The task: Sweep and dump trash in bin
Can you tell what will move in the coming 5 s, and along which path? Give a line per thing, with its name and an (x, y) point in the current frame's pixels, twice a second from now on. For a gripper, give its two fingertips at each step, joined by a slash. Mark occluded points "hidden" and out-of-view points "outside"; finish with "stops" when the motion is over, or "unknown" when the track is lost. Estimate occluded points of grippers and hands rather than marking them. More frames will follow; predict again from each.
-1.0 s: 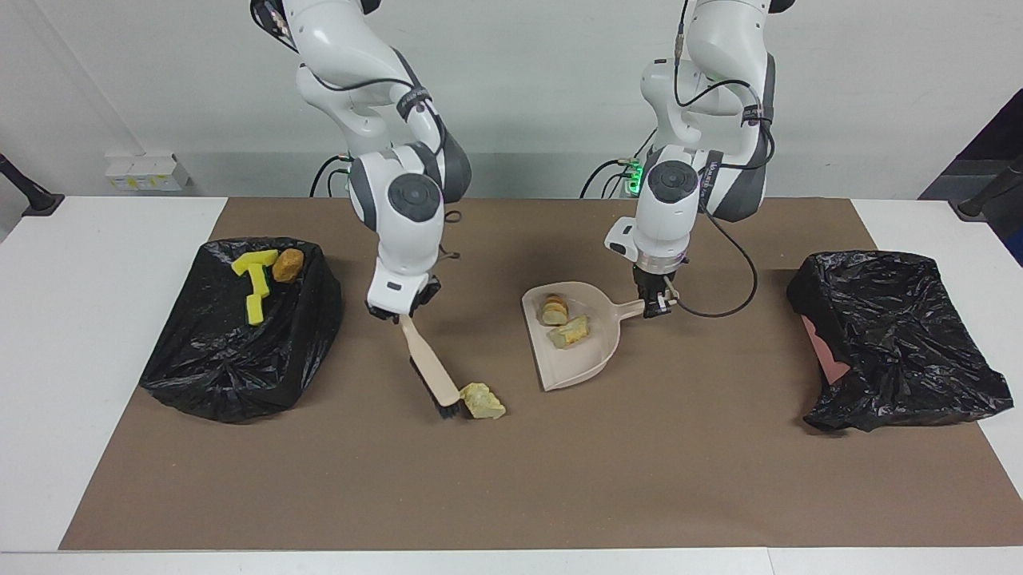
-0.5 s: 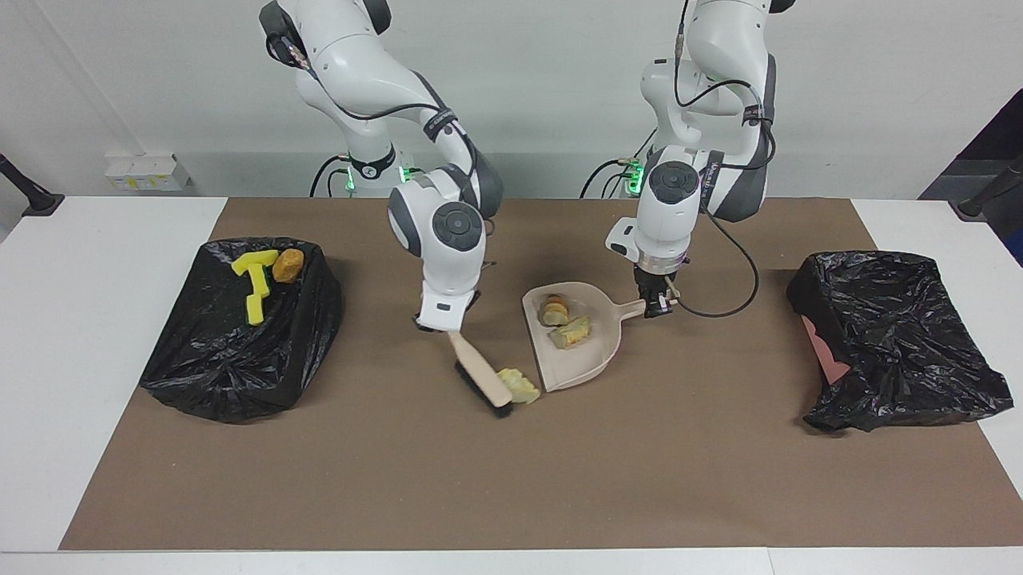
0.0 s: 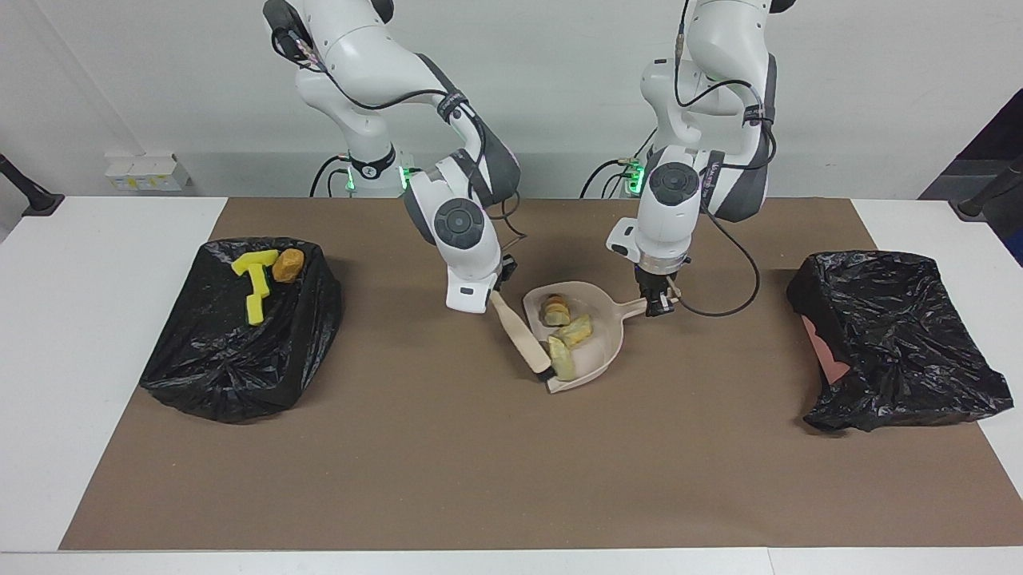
beige hand brush with black bristles: (521, 332) (529, 310) (505, 275) (526, 245) (532, 237) stops
beige dustpan: (577, 332) (589, 332) (628, 326) (709, 304) (830, 284) (929, 277) (966, 294) (975, 305) (988, 284) (955, 272) (866, 307)
yellow-orange crumpled scrap: (556, 310) (568, 309) (605, 301) (682, 280) (794, 260) (887, 256) (921, 271) (871, 289) (863, 291) (862, 291) hidden
yellow crumpled scrap: (575, 331) (591, 326) (628, 321) (709, 300) (831, 277) (934, 269) (967, 285) (913, 308) (906, 311) (906, 311) hidden
pale yellow crumpled scrap: (561, 356) (579, 357) (609, 350) (694, 327) (825, 306) (925, 303) (948, 319) (915, 339) (930, 351) stops
robot's left gripper: (645, 303)/(650, 315) (656, 305)/(661, 317) (693, 307)/(698, 320) (778, 285)/(784, 298) (904, 256)/(914, 268) (1013, 241)/outside outside outside outside outside (941, 240)/(957, 251)
robot's right gripper: (490, 294)/(500, 287) (502, 271)/(513, 265) (475, 227)/(488, 225) (525, 207)/(536, 206) (525, 203)/(536, 202) (525, 206)/(535, 205) (522, 206)/(545, 206) (511, 224)/(551, 223) (485, 247)/(530, 246) (423, 264)/(473, 263) (334, 251)/(389, 251)

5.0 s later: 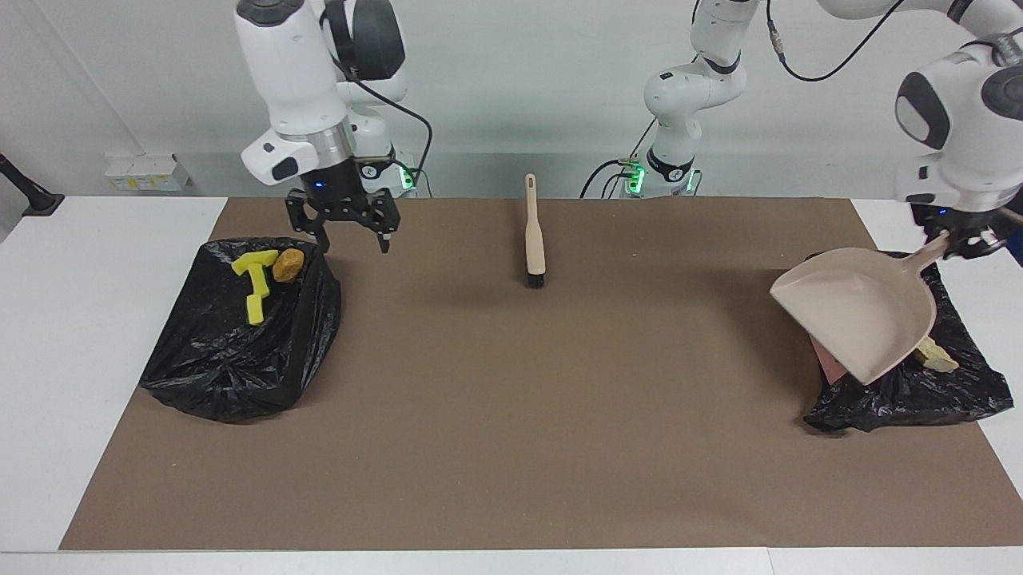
beige dustpan: (862, 308) (724, 362) (647, 390) (610, 396) (580, 404) (558, 408) stops
robot's left gripper: (935, 243)/(951, 254) (756, 292)/(771, 299) (652, 317)/(667, 321) (593, 323)/(608, 324) (558, 335)/(572, 335) (542, 338)/(559, 339) (537, 338)/(581, 337) (621, 313)/(671, 312) (749, 249)/(807, 250) (791, 184)/(853, 186) (797, 183)/(856, 189)
robot's right gripper: (330, 250)/(385, 250) (284, 214)/(341, 215) (243, 170)/(300, 171) (239, 168)/(296, 169) (223, 175)/(280, 178) stops

